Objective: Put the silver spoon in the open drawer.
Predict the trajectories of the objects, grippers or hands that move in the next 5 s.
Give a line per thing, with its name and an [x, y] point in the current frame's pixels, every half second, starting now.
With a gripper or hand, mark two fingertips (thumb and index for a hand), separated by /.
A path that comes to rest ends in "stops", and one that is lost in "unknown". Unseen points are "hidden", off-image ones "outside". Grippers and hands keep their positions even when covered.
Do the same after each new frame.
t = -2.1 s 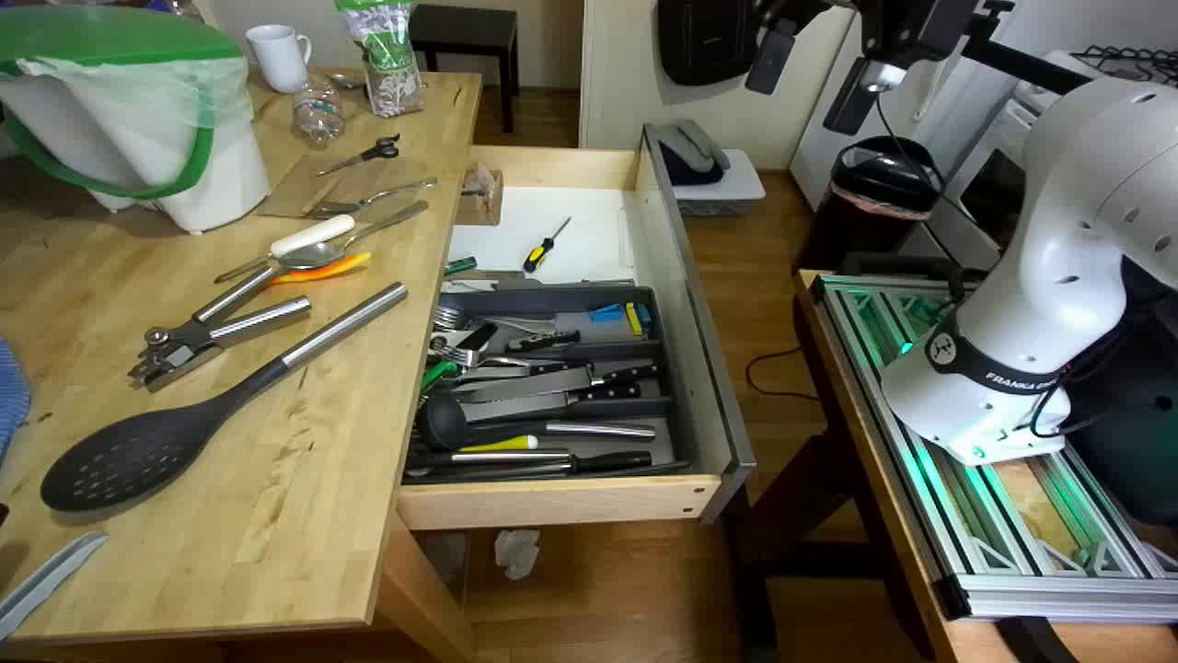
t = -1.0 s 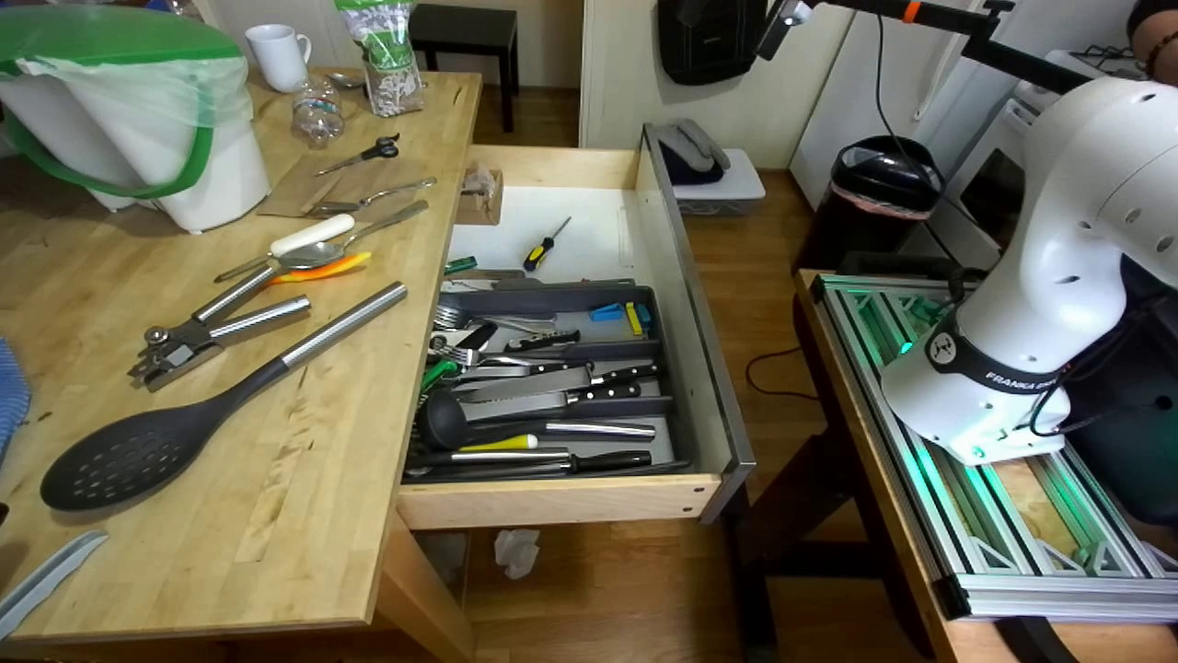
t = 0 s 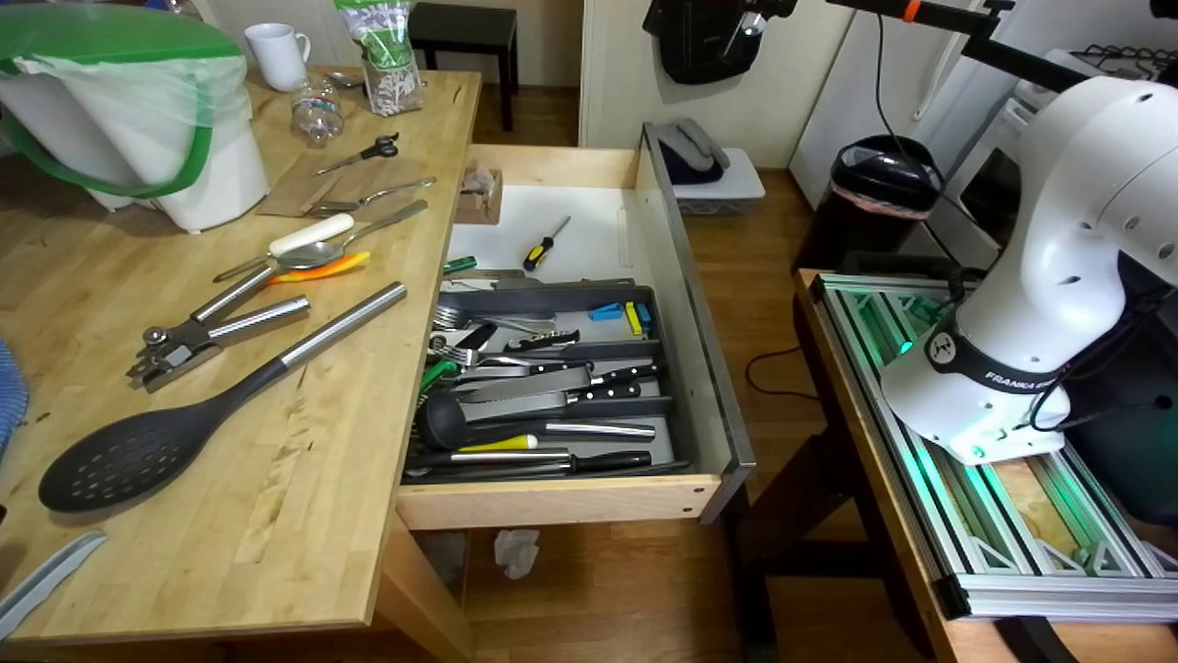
gripper: [651, 36]/[720, 63] [651, 36]/[720, 63] [651, 36]/[720, 63] [649, 37]/[718, 63] [592, 42]/[655, 66] [484, 80]/[539, 107] [435, 108]/[480, 137] [435, 124]/[475, 151] [422, 129]/[460, 155] [394, 157]/[431, 183] [378, 176]/[417, 202]

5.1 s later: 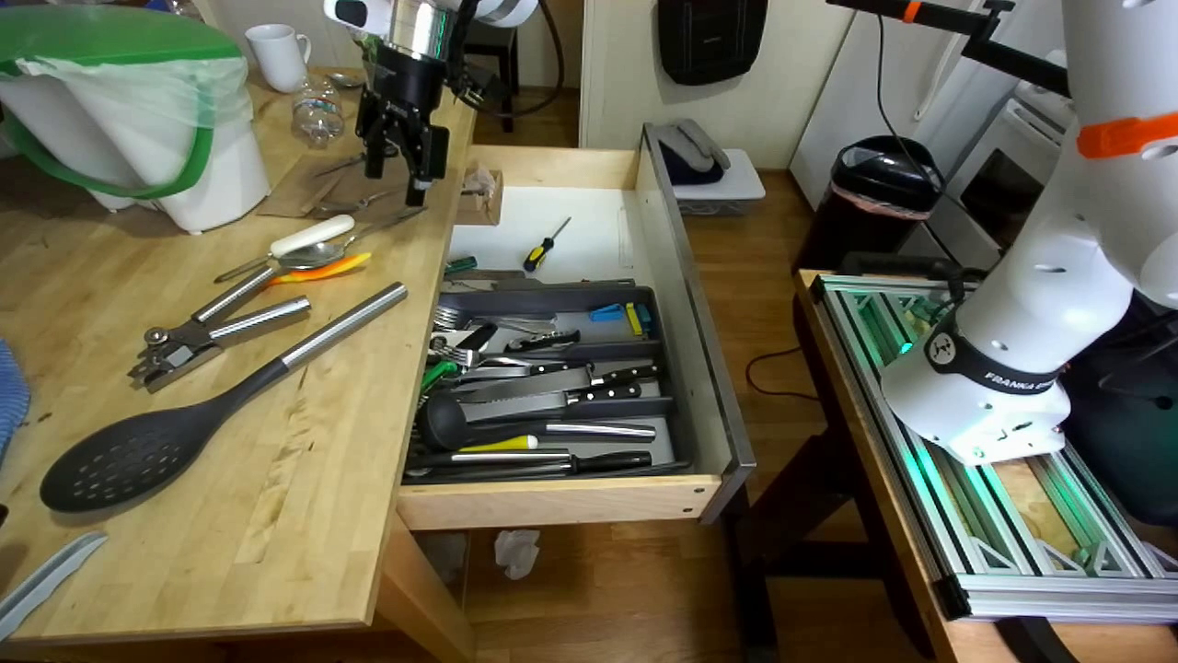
gripper: [375, 180]/[414, 206] [370, 191]/[409, 216] [364, 202]/[404, 226] [364, 214]/[397, 233] [371, 223]/[402, 238] [372, 221]/[403, 236] [372, 225]/[401, 238] [367, 221]/[401, 236] [367, 220]/[400, 235] [368, 228]/[398, 241] [375, 234]/[387, 239]

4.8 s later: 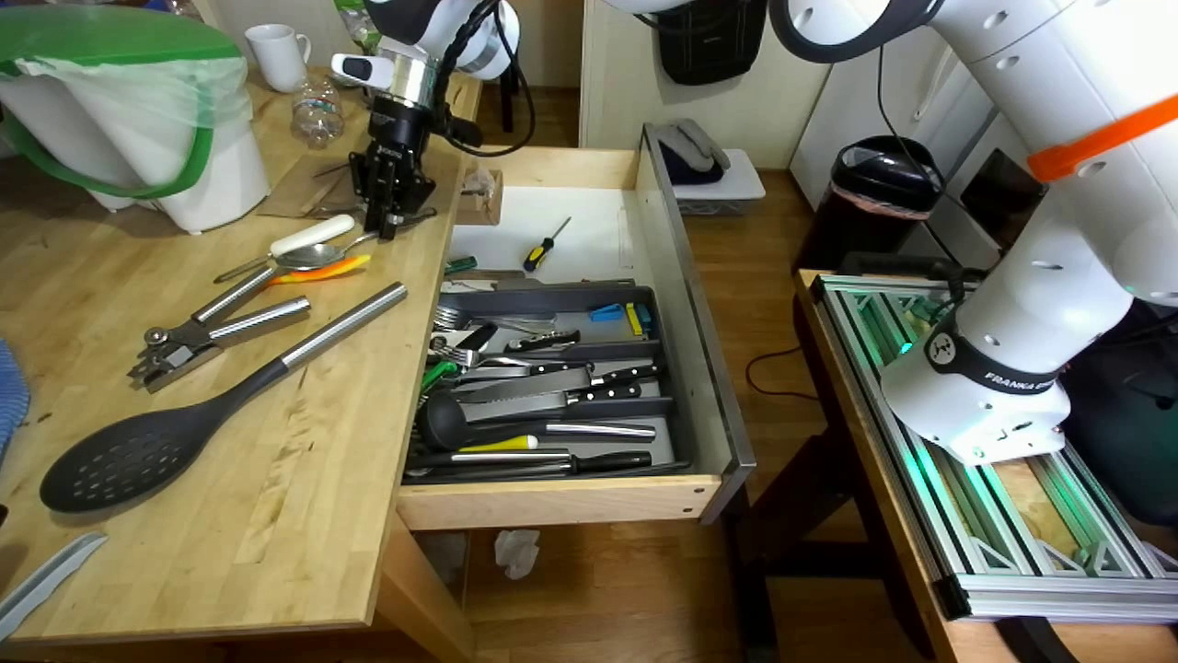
silver spoon: [350, 243] [356, 249] [364, 230] [381, 196] [398, 163] [408, 148] [424, 169] [484, 179] [555, 188] [569, 227] [566, 260]
human hand: outside outside outside outside outside [1093, 4]/[1077, 7] outside outside outside [1083, 21]/[1061, 35] [1060, 46]/[1037, 54]
gripper: [374, 233]/[389, 240] [377, 237]/[383, 239] [388, 216]/[394, 219] [432, 169]/[437, 170] [427, 139]/[429, 141] [436, 136]/[438, 138] [439, 168]/[441, 171] [507, 160]/[509, 163] [576, 183]/[578, 186] [586, 222]/[588, 225] [587, 256]/[588, 260]

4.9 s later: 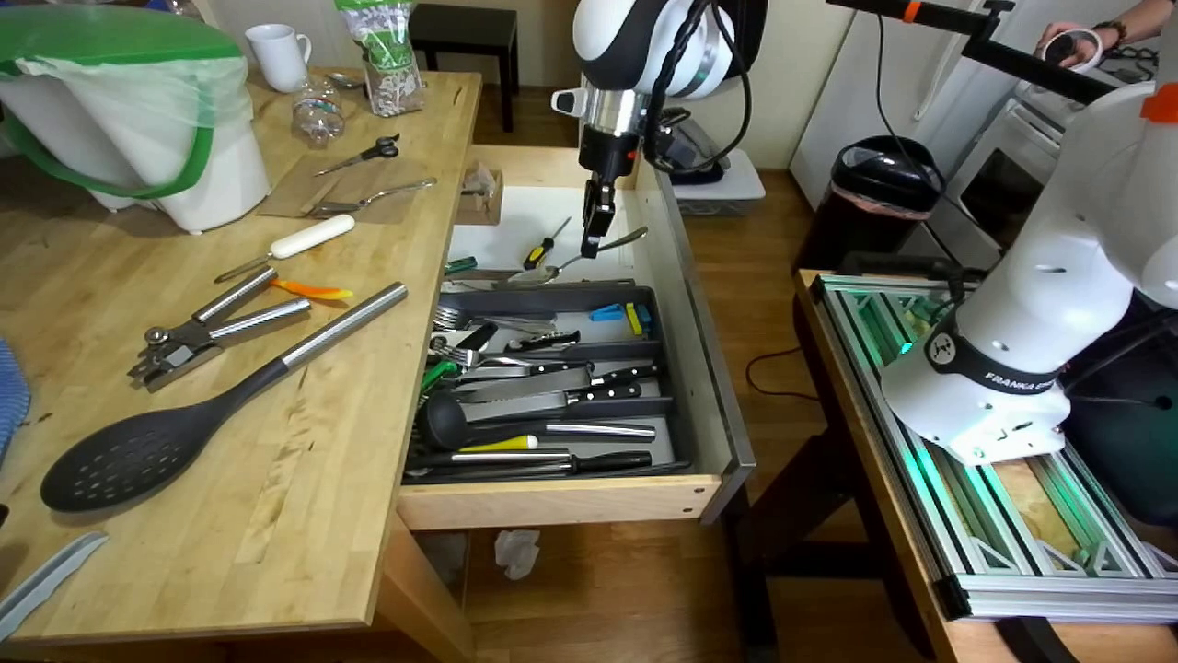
silver spoon: [572, 260] [528, 260] [506, 261] [498, 272] [491, 291] [493, 302] [491, 307] [491, 311] stops
human hand: [1060, 42]/[1038, 50] [1056, 72]/[1032, 82] [1080, 39]/[1062, 51] [1084, 56]/[1069, 64] [1075, 79]/[1061, 86] [1071, 98]/[1057, 105] outside outside outside outside outside
gripper: [588, 254]/[589, 257] [554, 253]/[555, 256] [521, 257]/[521, 261] [516, 264]/[517, 268] [503, 290]/[503, 294] [507, 296]/[508, 300] [507, 306]/[507, 310] [506, 309]/[506, 314] [506, 311]/[507, 315] [497, 291]/[498, 311] [490, 249]/[497, 275]

